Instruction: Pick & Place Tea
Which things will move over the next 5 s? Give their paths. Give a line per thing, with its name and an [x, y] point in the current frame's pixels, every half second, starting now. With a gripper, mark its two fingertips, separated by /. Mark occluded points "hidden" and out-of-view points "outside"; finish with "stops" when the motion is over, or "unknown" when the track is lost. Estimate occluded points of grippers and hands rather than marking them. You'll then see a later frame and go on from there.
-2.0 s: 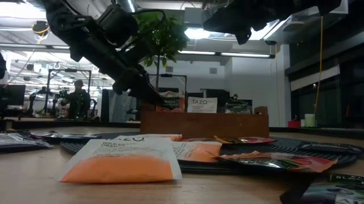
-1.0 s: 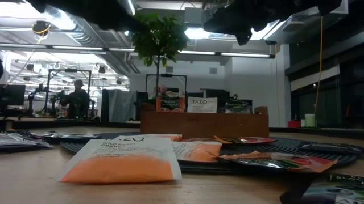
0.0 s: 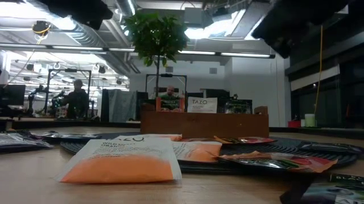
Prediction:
robot's left gripper: [110, 16]/[110, 16] [109, 18]/[109, 18] [109, 19]/[109, 19] [109, 19]/[109, 19] [109, 20]/[109, 19] [109, 20]/[109, 20] [108, 24]/[108, 24] [108, 24]/[108, 24] [108, 24]/[107, 24] [108, 24]/[107, 24] [106, 28]/[106, 28]
robot's right gripper: [259, 33]/[259, 34] [359, 67]/[358, 68] outside outside [354, 117]/[356, 128] [357, 110]/[360, 131] [346, 127]/[350, 146] [347, 133]/[351, 153] [360, 139]/outside outside [356, 155]/[356, 155]

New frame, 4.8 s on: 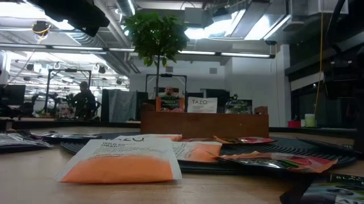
black tea packet: [329, 146] [320, 144] [301, 127] [290, 90] [279, 47] [264, 14] [256, 38] [247, 58] [244, 76] [242, 92] [241, 97]
robot's left gripper: [107, 24]/[107, 24] [105, 29]/[105, 29] [105, 30]/[105, 30] [107, 36]/[107, 36] [116, 58]/[116, 58] [130, 59]/[130, 59] [133, 56]/[133, 56] stops
robot's right gripper: [359, 159]/[360, 159] [343, 149]/[343, 149] [327, 115]/[327, 115] [314, 75]/[314, 75] [304, 34]/[304, 34] [287, 7]/[287, 7] [276, 20]/[276, 20] [263, 46]/[263, 46] [253, 67]/[253, 67] [252, 76]/[252, 76] [250, 85]/[250, 85]

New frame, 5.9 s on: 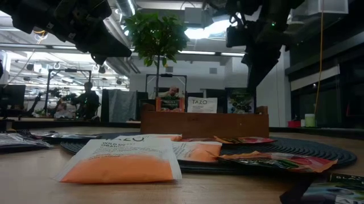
black tea packet: [241, 106] [241, 109] [241, 112] [240, 113] [240, 114] stops
robot's left gripper: [131, 54]/[131, 54] [131, 54]/[131, 54] [131, 54]/[131, 54] [131, 54]/[131, 54] [131, 54]/[131, 54] [131, 54]/[131, 54] [131, 54]/[131, 54] [131, 54]/[131, 54] [131, 54]/[131, 54] [132, 54]/[132, 54] [121, 45]/[121, 45]
robot's right gripper: [250, 91]/[250, 91] [248, 92]/[248, 92] [250, 99]/[250, 99] [249, 98]/[249, 98] [247, 99]/[247, 99] [249, 102]/[249, 102] [250, 102]/[249, 102] [250, 102]/[248, 102] [247, 86]/[245, 85] [250, 57]/[249, 57] [259, 56]/[259, 56]

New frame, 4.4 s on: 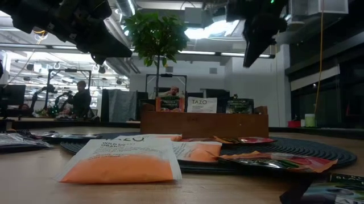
white and orange Tazo packet: [123, 160] [123, 160] [123, 160] [123, 160] [123, 160] [123, 160] [123, 160] [123, 160] [123, 160] [123, 160] [131, 163]
white and orange Tazo packet: [179, 151] [179, 151] [179, 151] [179, 151] [179, 151] [179, 151] [179, 151] [179, 151] [179, 151] [179, 151] [187, 151]
orange-red foil tea packet: [278, 162] [278, 162] [278, 162] [278, 162] [278, 162] [278, 162] [278, 162] [278, 162] [278, 162] [278, 162] [289, 161]
robot's left gripper: [132, 54]/[132, 54] [124, 48]/[124, 47] [122, 37]/[122, 37] [122, 48]/[122, 48] [151, 52]/[150, 48] [135, 67]/[138, 49] [96, 59]/[103, 39] [81, 113]/[89, 98] [86, 122]/[105, 101] [90, 152]/[113, 132] [98, 152]/[121, 131]
robot's right gripper: [248, 64]/[247, 64] [260, 56]/[260, 56] [257, 54]/[257, 54] [255, 52]/[254, 53] [255, 52]/[254, 53] [257, 52]/[256, 53] [261, 58]/[260, 59] [263, 60]/[262, 60] stops

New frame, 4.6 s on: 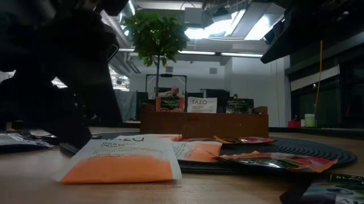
white and orange Tazo packet: [123, 160] [133, 164] [141, 167] [136, 165] [116, 163] [118, 157] [138, 92] [160, 59] [191, 46] [209, 48] [213, 54]
white and orange Tazo packet: [179, 151] [190, 152] [198, 152] [199, 152] [201, 152] stops
orange-red foil tea packet: [278, 162] [291, 161] [303, 161] [303, 160] [306, 159] [311, 160] stops
round dark woven placemat: [208, 152] [213, 152] [217, 153] stops
robot's left gripper: [95, 149]/[118, 128] [100, 158]/[124, 136] [110, 163]/[134, 141] [115, 162]/[124, 154] [117, 157]/[117, 157] [126, 124]/[126, 124] [133, 59]/[133, 59] [150, 39]/[150, 39] [182, 24]/[182, 24] [204, 23]/[204, 23] [202, 37]/[202, 37]
robot's right gripper: [265, 60]/[264, 60] [265, 60]/[264, 60] [265, 60]/[264, 60] [265, 60]/[264, 60] [265, 60]/[264, 60] [265, 60]/[264, 60] [268, 60]/[267, 60] [269, 56]/[268, 57] [282, 48]/[281, 48] [283, 40]/[281, 41] [281, 37]/[279, 38]

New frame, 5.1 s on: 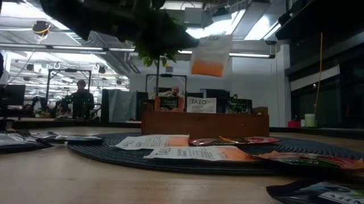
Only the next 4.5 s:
white and orange Tazo packet: [211, 56] [210, 68] [208, 80] [207, 92] [206, 99] [206, 101] [207, 104] [206, 106] [204, 111] [203, 114]
robot's left gripper: [198, 43]/[198, 43] [197, 62]/[197, 62] [194, 75]/[194, 75] [197, 79]/[197, 79] [196, 86]/[196, 86] [196, 86]/[196, 86] [199, 86]/[199, 86] [198, 92]/[198, 92] [196, 97]/[196, 97] [193, 103]/[194, 103]
robot's right gripper: [281, 33]/[279, 35] [271, 38]/[270, 39] stops

